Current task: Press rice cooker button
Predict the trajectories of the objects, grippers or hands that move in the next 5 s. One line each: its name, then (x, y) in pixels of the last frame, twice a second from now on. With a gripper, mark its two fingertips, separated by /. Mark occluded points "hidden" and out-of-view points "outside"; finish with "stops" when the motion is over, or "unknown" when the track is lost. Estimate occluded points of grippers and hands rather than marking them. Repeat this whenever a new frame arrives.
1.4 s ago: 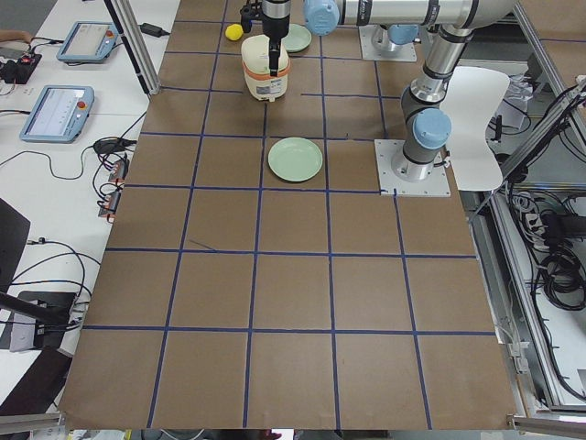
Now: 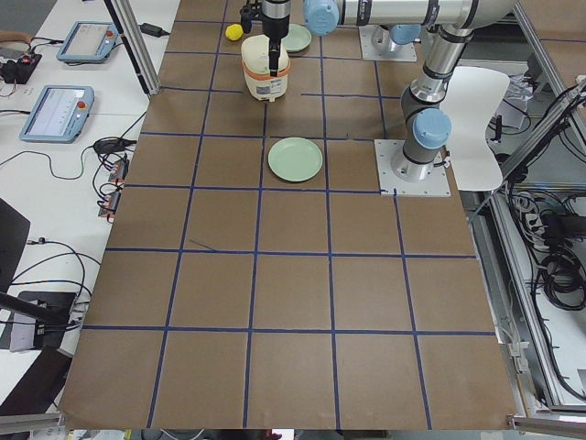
left gripper: (259, 22)/(259, 20) (259, 25)/(259, 24) (259, 29)/(259, 27) (259, 32)/(259, 30) (259, 34)/(259, 32) (259, 36)/(259, 34) (259, 38)/(259, 36) (259, 38)/(259, 36) (259, 37)/(259, 35) (259, 36)/(259, 34) (259, 32)/(259, 30)

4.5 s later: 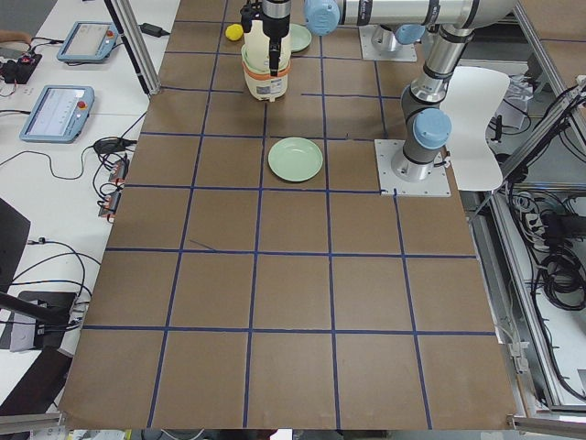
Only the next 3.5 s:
left gripper: (259, 36)/(259, 34) (259, 32)/(259, 30) (259, 25)/(259, 23) (259, 18)/(259, 16) (259, 13)/(259, 11) stops

